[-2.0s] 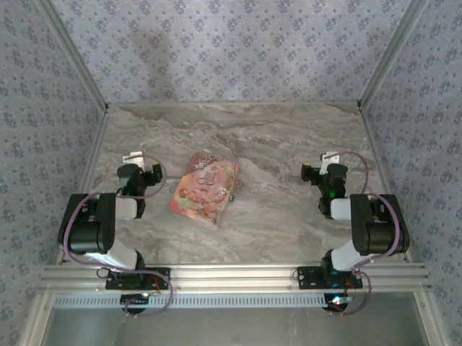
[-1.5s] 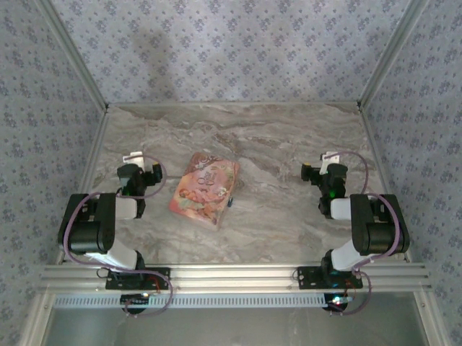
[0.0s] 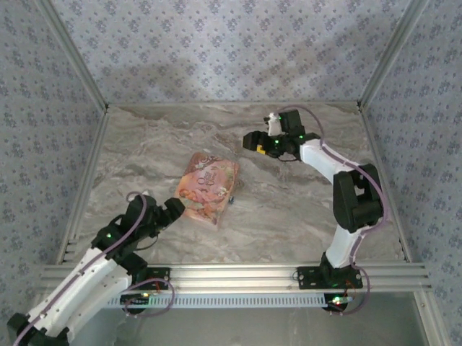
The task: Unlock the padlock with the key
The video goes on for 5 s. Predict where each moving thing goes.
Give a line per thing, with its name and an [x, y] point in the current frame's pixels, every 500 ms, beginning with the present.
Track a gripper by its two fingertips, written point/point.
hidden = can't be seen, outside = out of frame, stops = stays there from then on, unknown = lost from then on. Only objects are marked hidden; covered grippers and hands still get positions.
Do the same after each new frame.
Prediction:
pink storybook box: [206, 189] [207, 188] [214, 188] [226, 187] [232, 180] [229, 172] [227, 169] stops
small blue padlock: [231, 200] [232, 199] [233, 203] [236, 209] [235, 205] [230, 196] [227, 192] stops
robot's left gripper: [166, 219]/[181, 206] [181, 216]/[197, 202] [181, 209]/[197, 195] [189, 193]/[208, 181] [200, 175]/[219, 165] [197, 163]/[215, 153] [193, 161]/[211, 150] [179, 166]/[197, 155] [192, 191]/[212, 184] [197, 203]/[217, 197] [196, 205]/[216, 198]
robot's right gripper: [243, 144]/[257, 149] [223, 151]/[237, 154] [226, 163]/[238, 164] [247, 179]/[258, 180] [255, 182]/[267, 183] [250, 174]/[262, 177] [247, 170]/[261, 173] [272, 162]/[284, 165] [283, 156]/[293, 159] [283, 160]/[292, 162] [283, 161]/[291, 163]

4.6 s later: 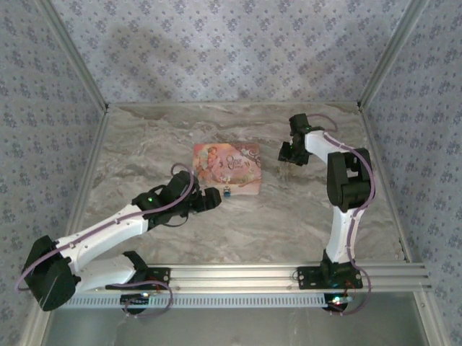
small metal keys: [284, 173] [284, 173] [284, 173] [283, 162] [281, 146] [271, 146] [257, 156] [250, 159] [249, 159] [248, 160] [248, 163]
robot's left gripper: [197, 204]/[217, 197] [195, 205]/[215, 198] [193, 207]/[212, 199] [191, 207]/[211, 199] [197, 185]/[217, 178] [198, 165]/[217, 159] [209, 155]/[224, 152] [235, 158]/[245, 158] [242, 157]/[248, 157] stops
robot's right gripper: [283, 160]/[292, 162] [283, 161]/[290, 163] [283, 162]/[283, 162] [282, 157]/[283, 157] [288, 136]/[289, 136] [275, 147]/[276, 147] [265, 154]/[266, 154] [257, 157]/[257, 157] [253, 159]/[254, 159] [253, 160]/[253, 159] [253, 164]/[263, 157]

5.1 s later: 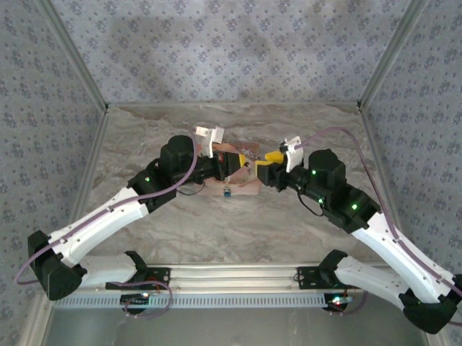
small metal keys: [248, 164] [248, 164] [250, 166] [250, 165] [250, 165] [251, 164] [253, 160] [243, 160] [240, 155] [236, 156] [233, 157]
robot's left gripper: [244, 158]/[244, 158] [243, 159]/[243, 159] [247, 161]/[247, 161] [248, 160]/[248, 160] [249, 161]/[249, 161] [235, 154]/[242, 153] [221, 157]/[229, 151] [226, 156]/[233, 147] [238, 156]/[242, 149] [240, 153]/[240, 152] [236, 153]/[236, 153]
robot's right gripper: [256, 163]/[266, 157] [259, 161]/[265, 158] [254, 166]/[256, 162] [250, 169]/[252, 166] [250, 169]/[250, 168] [253, 169]/[253, 169] [255, 161]/[256, 161] [244, 162]/[245, 161] [242, 160]/[242, 159] [241, 161]/[241, 160] [239, 168]/[246, 160]

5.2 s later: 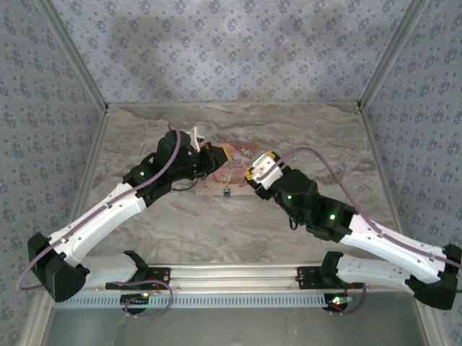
small metal keys: [231, 158] [233, 159] [241, 153] [243, 151] [244, 151] [244, 152] [243, 154] [240, 170] [235, 194] [234, 210] [241, 209]
robot's left gripper: [229, 156]/[229, 156] [231, 153]/[231, 153] [239, 145]/[239, 145] [242, 143]/[242, 143] [243, 144]/[243, 144] [241, 145]/[241, 145] [234, 147]/[238, 147] [226, 164]/[237, 163] [211, 193]/[230, 190] [208, 201]/[229, 201] [219, 197]/[239, 201]
robot's right gripper: [249, 168]/[263, 156] [261, 158]/[270, 157] [252, 152]/[254, 153] [245, 153]/[246, 153] [243, 154]/[243, 153] [242, 154]/[242, 154] [247, 156]/[247, 156] [259, 158]/[259, 158] [268, 167]/[268, 167] [262, 140]/[262, 140] [252, 126]/[252, 126]

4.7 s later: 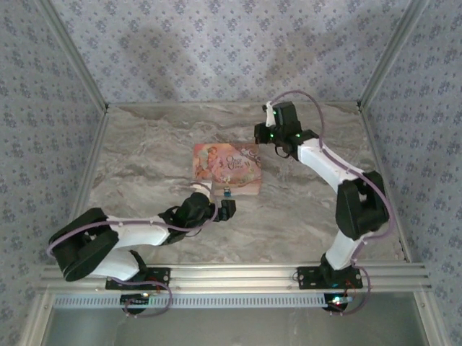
pink storybook box: [227, 169] [227, 169] [230, 165] [231, 163] [232, 163] [233, 162] [233, 162] [233, 161] [234, 159] stops
small blue padlock: [227, 192] [227, 192] [233, 189] [236, 188] [238, 187] [238, 185] [236, 185] [235, 185] [238, 182] [241, 180] [241, 180]
small metal keys: [235, 212] [245, 207] [243, 198] [242, 194] [243, 192] [241, 189] [240, 187] [239, 187] [241, 185] stops
robot's left gripper: [212, 200]/[233, 201] [222, 195]/[243, 200] [230, 190]/[247, 196] [235, 190]/[246, 194] [237, 190]/[249, 194] [239, 189]/[246, 190] [239, 187]/[242, 188] [237, 188]/[240, 188] [238, 185]/[246, 186] [242, 183]/[249, 184] [242, 183]/[249, 184]
robot's right gripper: [256, 130]/[257, 130] [251, 128]/[251, 128] [248, 131]/[248, 131] [247, 132]/[248, 132] [247, 136]/[248, 136] [247, 136]/[248, 136] [248, 137]/[248, 137] [248, 137]/[248, 137] [248, 138]/[249, 138] [258, 131]/[258, 131] [277, 151]/[277, 151]

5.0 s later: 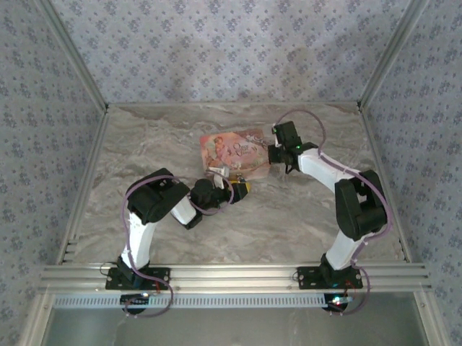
small blue padlock: [241, 180] [239, 181] [235, 182] [233, 181] [232, 180] [232, 178] stops
robot's left gripper: [242, 183]/[249, 184] [241, 184]/[248, 185] [235, 188]/[241, 189] [233, 187]/[238, 187] [233, 185]/[236, 185] [232, 184]/[237, 183] [236, 181]/[242, 181] [237, 181]/[243, 181] [237, 182]/[241, 181] [234, 182]/[238, 181] [231, 181]/[234, 180]
robot's right gripper: [277, 152]/[277, 152] [271, 161]/[272, 161] [270, 161]/[271, 161] [269, 162]/[270, 162] stops

